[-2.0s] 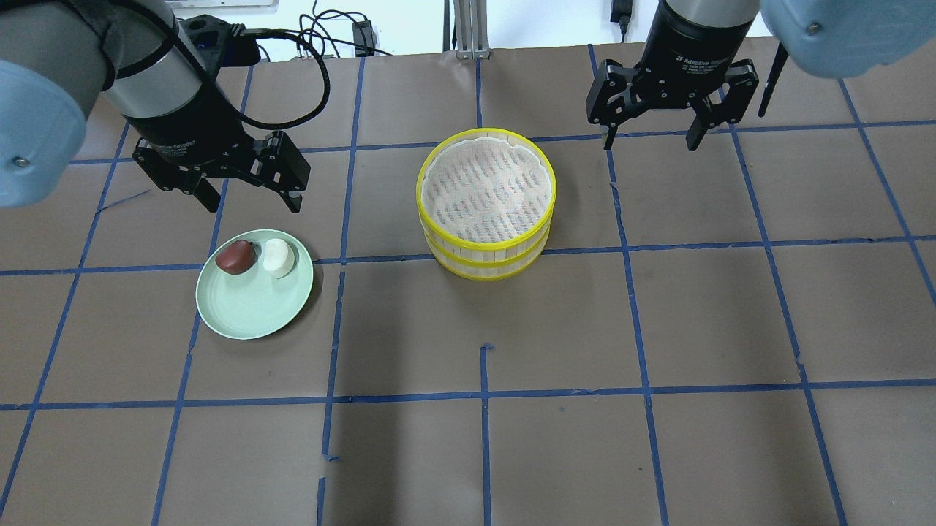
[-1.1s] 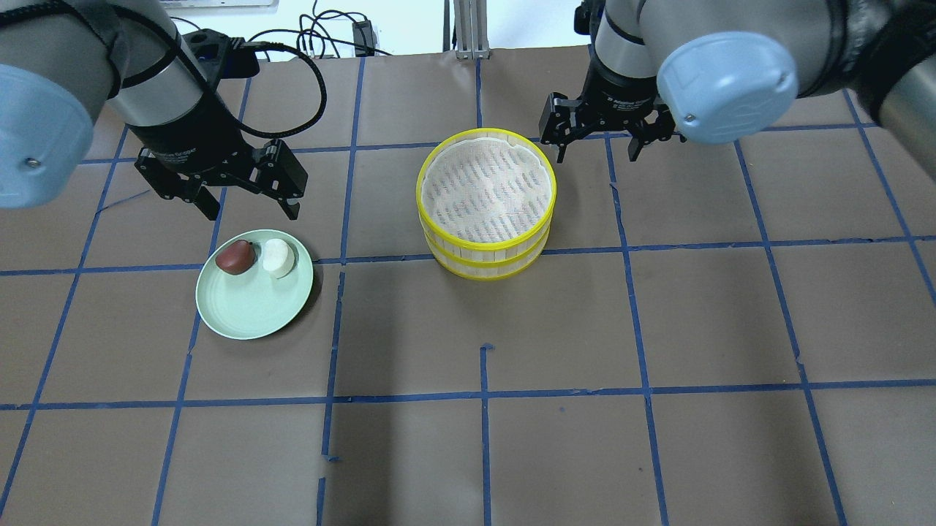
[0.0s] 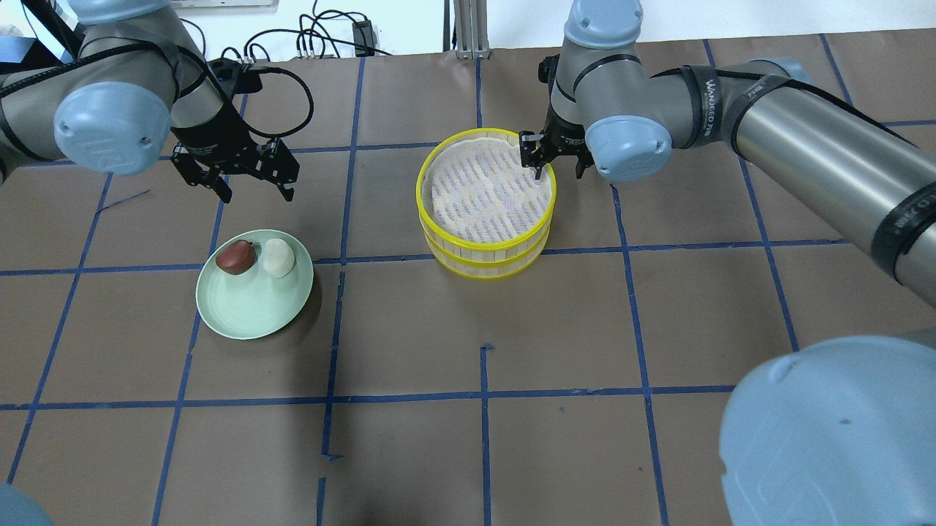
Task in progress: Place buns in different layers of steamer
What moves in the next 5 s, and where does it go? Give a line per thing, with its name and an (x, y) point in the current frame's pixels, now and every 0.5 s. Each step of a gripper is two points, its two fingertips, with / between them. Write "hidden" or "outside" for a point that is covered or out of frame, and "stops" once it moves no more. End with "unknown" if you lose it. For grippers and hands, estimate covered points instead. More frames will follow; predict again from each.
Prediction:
yellow-rimmed steamer tray: (486, 194) (494, 184) (508, 173) (576, 153) (620, 156) stops
white bun: (278, 257) (278, 257) (278, 257) (278, 257) (278, 257) (276, 256) (325, 219) (398, 183) (441, 187) (461, 190) (461, 194)
robot's left gripper: (231, 199)/(288, 197) (235, 203)/(291, 201) (233, 203)/(288, 201) (251, 221)/(302, 221) (252, 252)/(298, 251) (268, 264)/(288, 264) (295, 210)/(299, 210) (424, 180)/(428, 178) (473, 187)/(490, 178) (463, 191)/(500, 171) (462, 188)/(500, 168)
robot's right gripper: (537, 171)/(584, 170) (558, 176)/(565, 176) (574, 166)/(580, 165) (668, 139)/(675, 139) (709, 144)/(717, 144) (707, 144)/(714, 144) (709, 142)/(717, 142) (715, 141)/(723, 141) (719, 139)/(727, 139) (717, 140)/(725, 140) (711, 142)/(719, 141)

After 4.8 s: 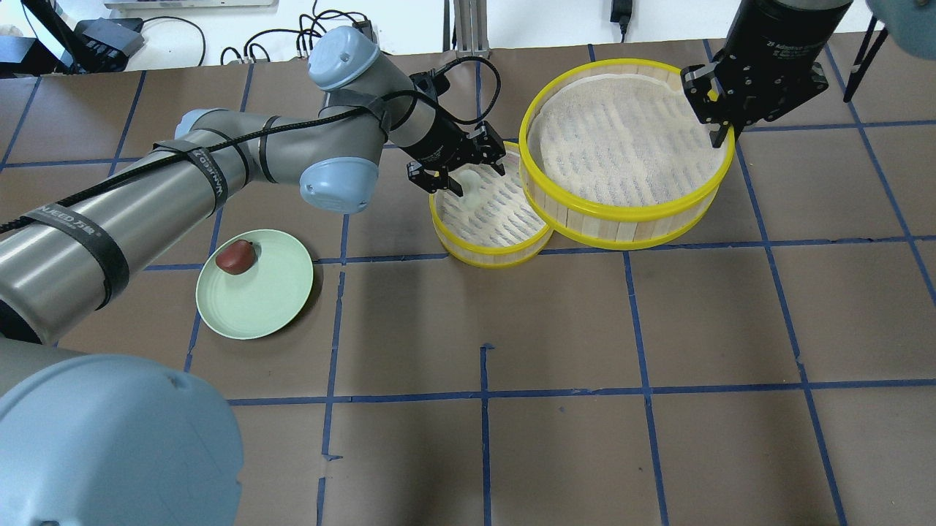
yellow-rimmed steamer tray: (627, 153) (618, 154) (601, 151) (565, 152) (509, 165) (496, 174) (493, 178) stops
robot's left gripper: (463, 189)/(501, 170) (439, 179)/(480, 162) (327, 173)/(378, 161) (246, 166)/(309, 161) (239, 167)/(304, 162) (245, 174)/(309, 170) (251, 178)/(314, 173) (252, 177)/(314, 172) (249, 179)/(311, 175) (195, 200)/(252, 200) (193, 220)/(246, 226)
robot's right gripper: (713, 141)/(721, 141) (708, 142)/(716, 142) (704, 142)/(712, 142) (643, 141)/(650, 141) (573, 163)/(579, 164) (561, 171)/(566, 172) (560, 179)/(565, 180) (559, 183)/(567, 184) (557, 156)/(606, 160) (611, 141)/(684, 145) (631, 158)/(708, 162)

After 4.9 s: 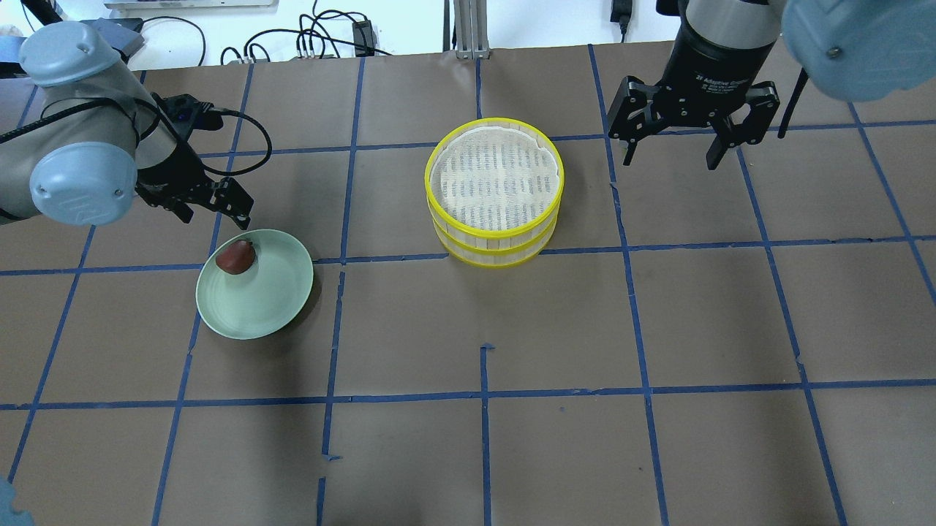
brown bun: (235, 257) (235, 257) (235, 257) (235, 259) (235, 261) (247, 246) (299, 208) (436, 160) (491, 151) (513, 148) (512, 146)
robot's left gripper: (193, 218)/(245, 223) (202, 235)/(252, 241) (217, 249)/(261, 259) (219, 265)/(257, 277) (227, 271)/(246, 277) (238, 256)/(241, 257) (321, 188)/(323, 187) (447, 161)/(450, 160) (477, 164)/(494, 154) (456, 159)/(502, 131) (437, 146)/(488, 115)

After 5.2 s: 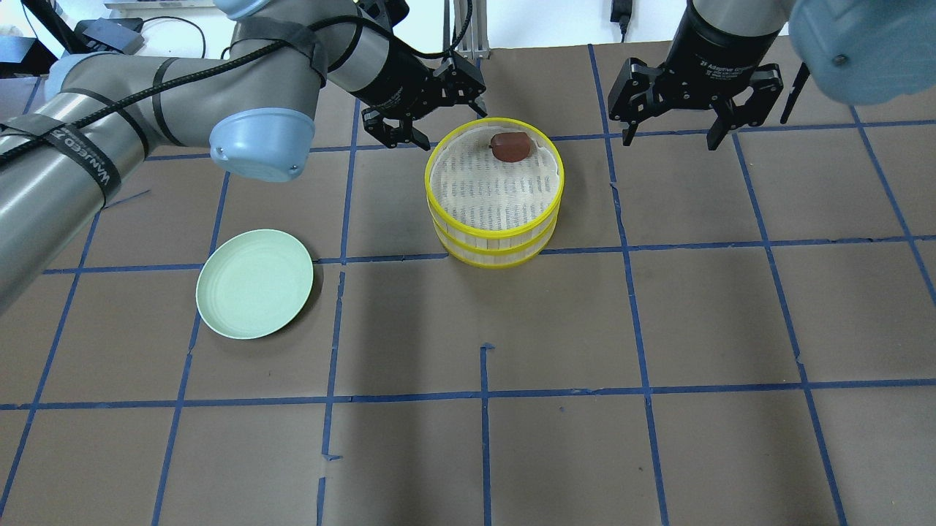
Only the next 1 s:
robot's left gripper: (427, 142)/(478, 111) (388, 144)/(442, 114) (336, 157)/(398, 138)

